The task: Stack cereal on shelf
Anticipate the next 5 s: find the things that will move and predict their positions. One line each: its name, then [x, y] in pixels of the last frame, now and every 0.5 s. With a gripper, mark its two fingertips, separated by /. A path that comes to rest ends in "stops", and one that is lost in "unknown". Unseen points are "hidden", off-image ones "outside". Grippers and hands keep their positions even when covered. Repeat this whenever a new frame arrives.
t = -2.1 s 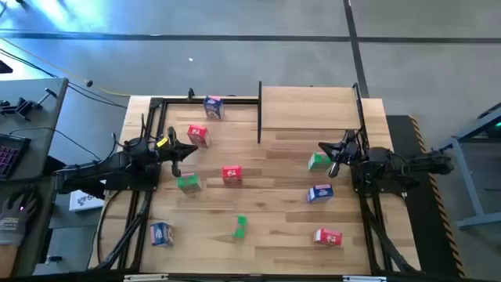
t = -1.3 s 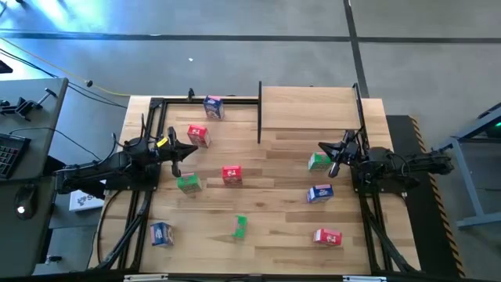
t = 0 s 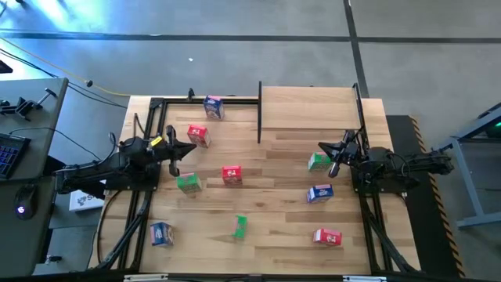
red cereal box: [232, 175] [232, 175] [232, 175] [232, 175] [232, 175] [232, 175] [232, 175] [232, 175] [232, 175] [234, 172] [243, 151]
robot's left gripper: [195, 144]/[195, 144] [189, 140]/[189, 140] [226, 148]/[226, 151] [233, 161]/[233, 173] [230, 162]/[231, 176] [229, 166]/[229, 179] [230, 165]/[229, 180] [230, 161]/[230, 176] [228, 164]/[228, 178] [228, 164]/[227, 173] [237, 143]/[236, 151]

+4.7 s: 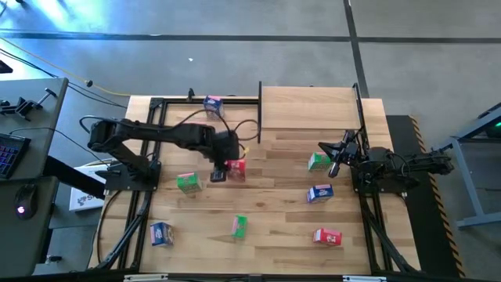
red cereal box: [235, 170] [248, 139] [257, 124] [264, 114] [272, 103] [273, 99] [272, 99] [272, 99] [272, 99] [272, 99] [273, 94]
robot's left gripper: [231, 159]/[231, 167] [241, 128]/[241, 136] [267, 103]/[267, 112] [265, 100]/[266, 107] [266, 94]/[267, 105] [266, 85]/[268, 97] [267, 82]/[268, 95] [277, 116]/[277, 121] [273, 107]/[273, 107] stops

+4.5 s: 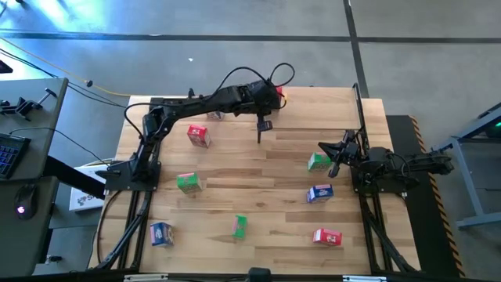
red cereal box: [272, 99] [273, 94] [273, 90] [274, 86] stops
robot's left gripper: [269, 106]/[269, 106] [270, 105]/[270, 105] [270, 99]/[270, 99] [273, 100]/[273, 100] [277, 97]/[277, 97] [275, 93]/[275, 93] [280, 104]/[280, 104] [272, 124]/[272, 124] [252, 145]/[252, 145] [239, 152]/[239, 152] [232, 154]/[232, 154]
robot's right gripper: [319, 144]/[319, 144] [319, 144]/[319, 144] [319, 144]/[319, 144] [319, 144]/[319, 144] [319, 144]/[319, 144] [319, 144]/[319, 144] [319, 144]/[319, 144] [319, 144]/[319, 144] [319, 144]/[319, 144] [322, 144]/[322, 144] [340, 136]/[340, 136]

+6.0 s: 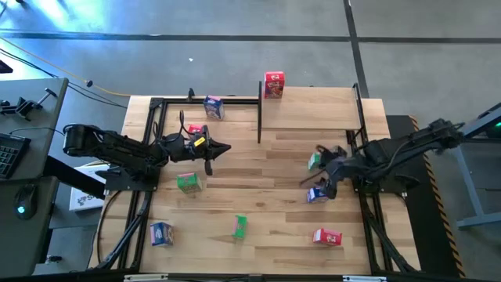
blue cereal box: [320, 193] [320, 193] [320, 193] hidden hidden hidden [301, 166] [299, 116] [297, 98] [298, 97] [303, 97]
robot's right gripper: [316, 184]/[320, 171] [322, 196]/[325, 182] [321, 198]/[324, 183] [322, 198]/[325, 183] [324, 199]/[325, 186] [320, 200]/[322, 191] [307, 164]/[309, 155] [309, 112]/[311, 102] [302, 105]/[303, 95] [303, 100]/[305, 91] [311, 105]/[313, 96]

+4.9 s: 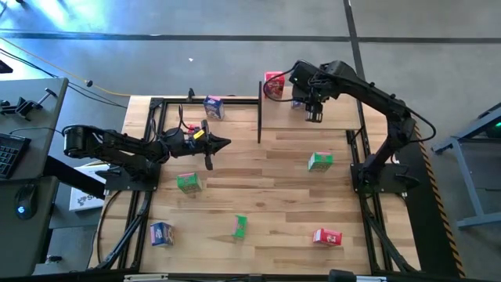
robot's right gripper: [311, 105]/[312, 96] [306, 103]/[309, 90] [314, 97]/[317, 85] [331, 109]/[332, 109] [316, 116]/[316, 116] [309, 110]/[309, 110] [311, 103]/[311, 103] [309, 94]/[309, 94] [316, 92]/[316, 92] [302, 108]/[302, 108] [299, 103]/[299, 103]

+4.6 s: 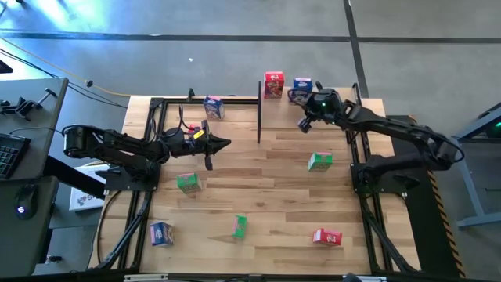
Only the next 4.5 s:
green cereal box: [320, 161] [320, 161] [320, 161] [320, 161] [320, 161] [320, 161] [319, 161] [313, 144] [316, 120] [320, 108]
robot's right gripper: [302, 106]/[302, 106] [297, 103]/[297, 103] [298, 102]/[298, 102] [303, 118]/[303, 118] [321, 161]/[325, 150] [319, 165]/[323, 150] [322, 163]/[324, 155] [318, 150]/[319, 143] [329, 118]/[330, 110] [326, 113]/[327, 104]

